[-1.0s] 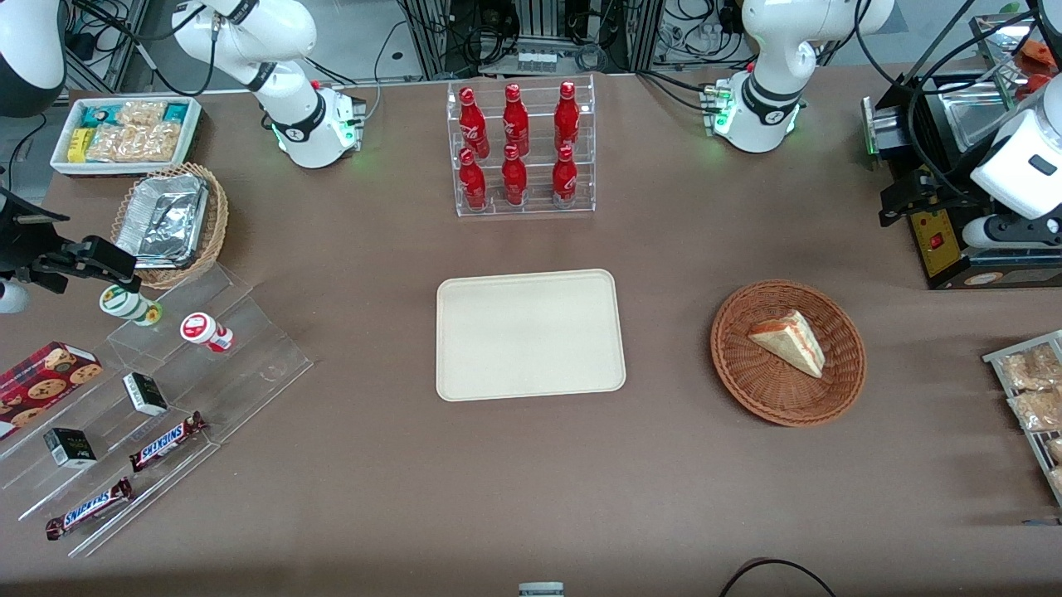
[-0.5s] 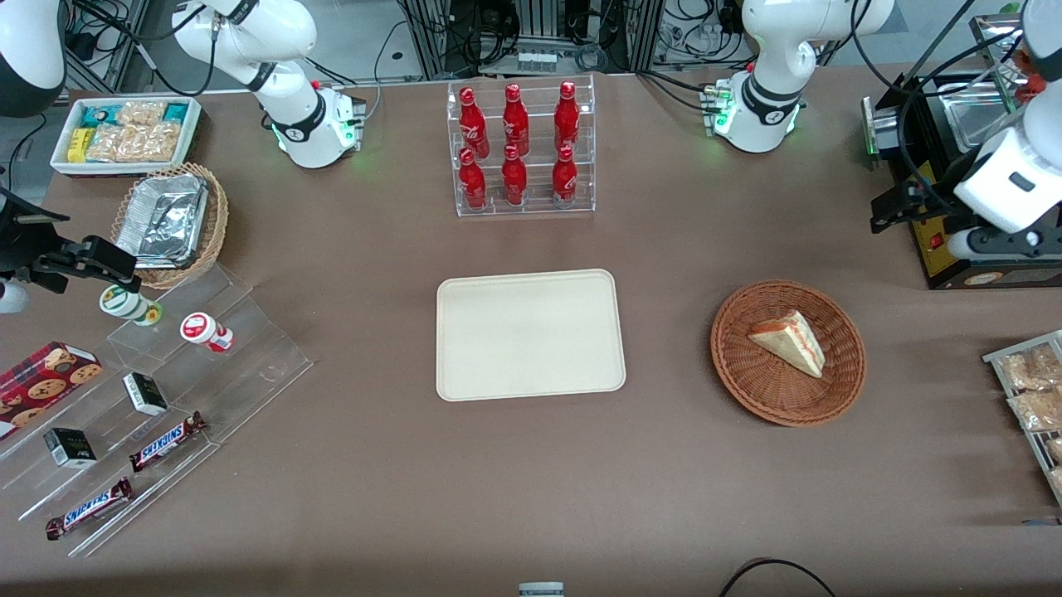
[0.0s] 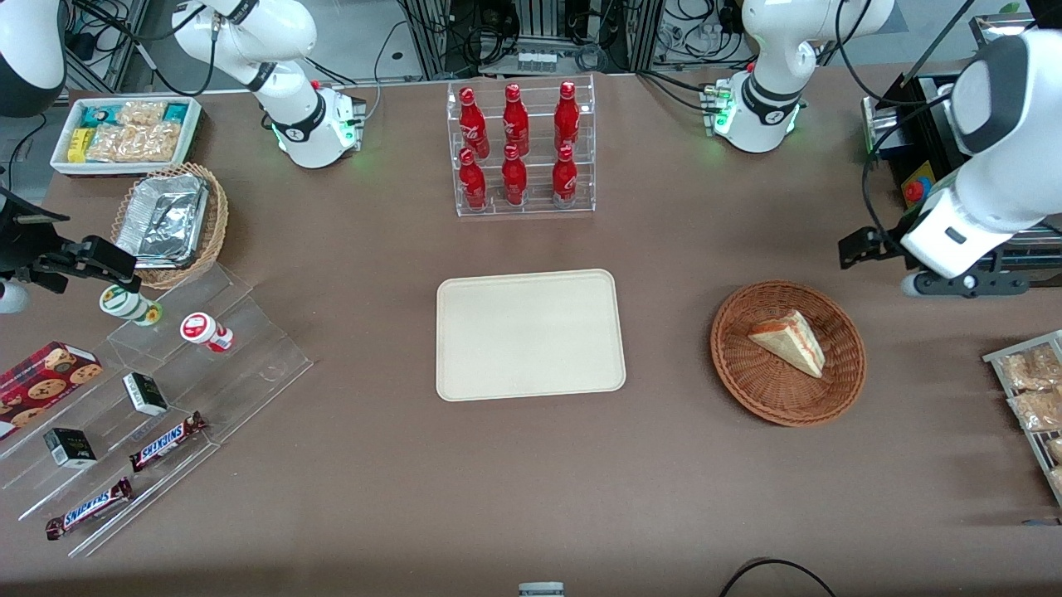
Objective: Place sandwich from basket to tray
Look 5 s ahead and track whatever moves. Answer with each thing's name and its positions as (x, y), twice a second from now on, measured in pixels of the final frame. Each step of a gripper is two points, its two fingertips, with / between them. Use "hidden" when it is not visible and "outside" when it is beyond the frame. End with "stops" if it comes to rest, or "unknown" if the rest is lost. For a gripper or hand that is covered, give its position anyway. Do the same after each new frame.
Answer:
triangular sandwich: (790, 342) (790, 342) (790, 342) (790, 342) (790, 342) (790, 342) (790, 342) (789, 342) (773, 343) (717, 340) (640, 339)
gripper: (847, 262)/(907, 261) (820, 292)/(874, 291) (808, 313)/(855, 301) (814, 339)/(845, 308) (806, 344)/(831, 309) (791, 348)/(815, 313) (785, 348)/(807, 312) (788, 339)/(796, 324) (775, 333)/(779, 327) (722, 323)/(728, 320) (645, 317)/(652, 316)

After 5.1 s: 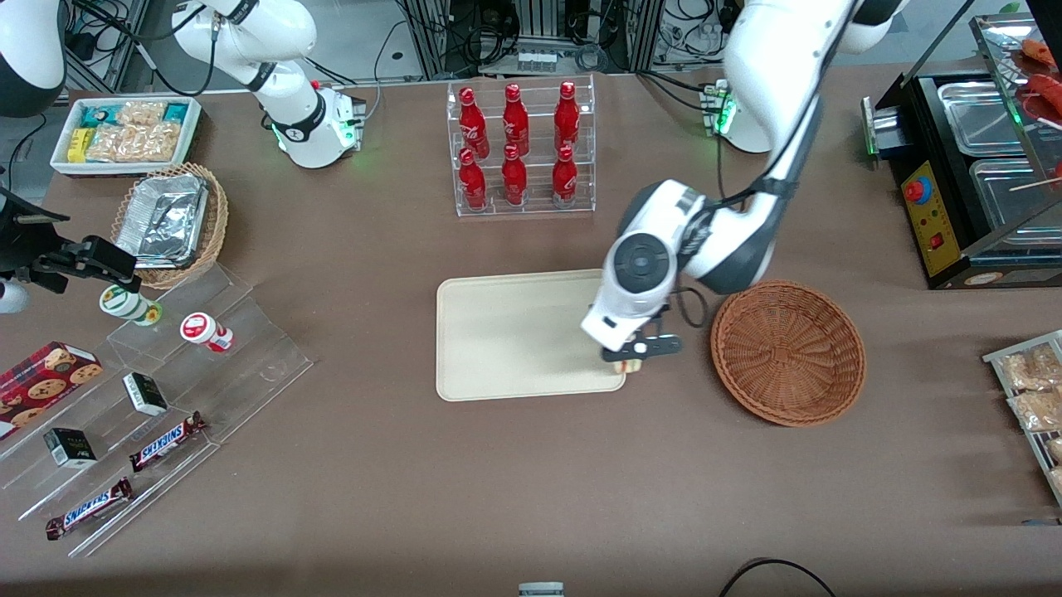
triangular sandwich: (622, 338) (587, 337) (552, 335) (537, 334) stops
gripper: (627, 318)/(634, 317) (566, 318)/(572, 317) (541, 319)/(548, 317) (534, 317)/(540, 315) (526, 321)/(545, 315) (510, 320)/(555, 308) (552, 319)/(603, 309) (644, 313)/(699, 308) (731, 308)/(788, 309) (791, 290)/(852, 293) (861, 241)/(924, 248)

